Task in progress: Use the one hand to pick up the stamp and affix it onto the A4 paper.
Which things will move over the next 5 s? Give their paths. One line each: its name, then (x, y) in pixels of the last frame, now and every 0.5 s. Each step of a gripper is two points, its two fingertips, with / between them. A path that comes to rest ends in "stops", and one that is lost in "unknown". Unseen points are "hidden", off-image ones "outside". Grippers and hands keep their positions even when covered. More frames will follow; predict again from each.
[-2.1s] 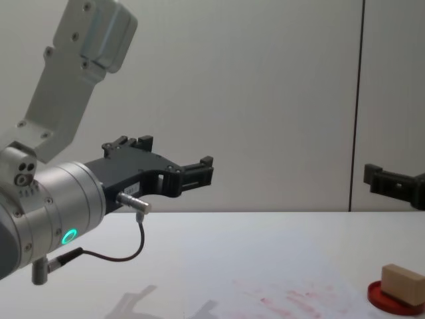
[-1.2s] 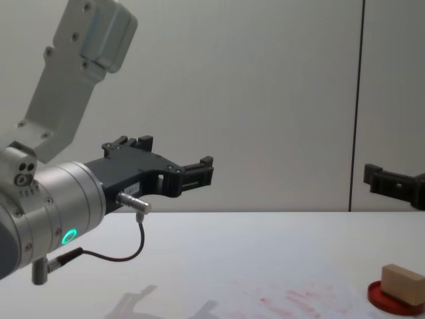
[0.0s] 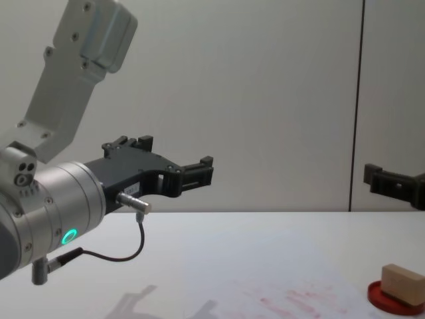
wooden stamp: (404, 284) (404, 284) (404, 284) (404, 284) (404, 284) (404, 284) (404, 284) (404, 284) (405, 285) (409, 287) (414, 291)
round red ink pad: (396, 298) (396, 298) (396, 298) (396, 298) (396, 298) (396, 298) (396, 298) (396, 298) (399, 298) (404, 300) (411, 302)
robot's right gripper: (365, 174)/(424, 163) (365, 174)/(424, 163) (365, 174)/(424, 163) (366, 174)/(424, 163) (374, 188)/outside (370, 205)/(423, 198) (369, 228)/(423, 222) (366, 261)/(418, 253) (364, 275)/(395, 268) (379, 277)/(390, 273) (394, 287)/(406, 283)

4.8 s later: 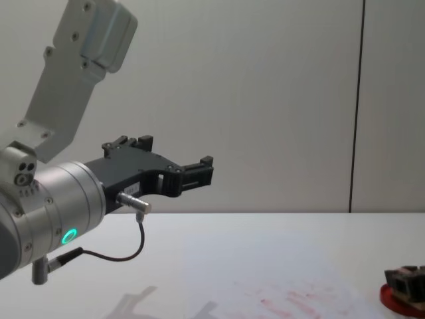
wooden stamp: (412, 288) (417, 294) (413, 272) (403, 231) (360, 205) (317, 243) (302, 268) (302, 277) (307, 278) (313, 271) (306, 233)
round red ink pad: (408, 300) (415, 305) (417, 302) (417, 295) (416, 294) (416, 294) (416, 294) hidden hidden hidden hidden
robot's right gripper: (389, 282)/(401, 278) (398, 294)/(410, 291) (399, 288)/(411, 285) (384, 225)/(395, 221) (337, 200)/(348, 196) (295, 238)/(305, 233) (276, 262)/(286, 256) (275, 271)/(285, 265) (286, 271)/(296, 266) (293, 269)/(303, 266) (285, 218)/(296, 215)

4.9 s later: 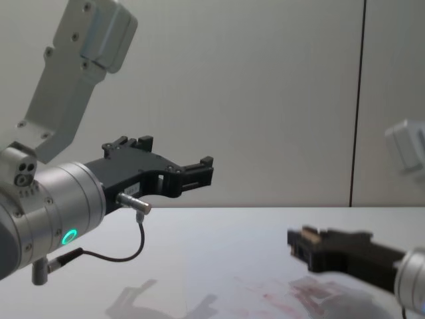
wooden stamp: (309, 248) (296, 174) (302, 199) (308, 227) (308, 264) (308, 277) (308, 290) (312, 287) (315, 280) (335, 244) (355, 208)
robot's right gripper: (288, 235)/(299, 232) (277, 161)/(288, 158) (283, 173)/(294, 171) (287, 220)/(298, 218) (285, 261)/(296, 258) (285, 280)/(296, 276) (289, 290)/(299, 286) (294, 293)/(304, 290) (296, 278)/(307, 275) (298, 202)/(309, 199) (326, 179)/(338, 176)

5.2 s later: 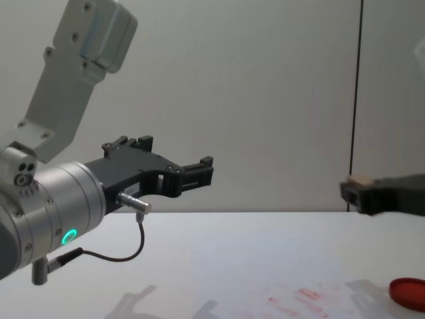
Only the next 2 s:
wooden stamp: (363, 194) (396, 238) (424, 275) stops
robot's right gripper: (347, 194)/(359, 191) (393, 245)/(405, 242) (410, 271)/(422, 268) (394, 259)/outside (392, 216)/outside

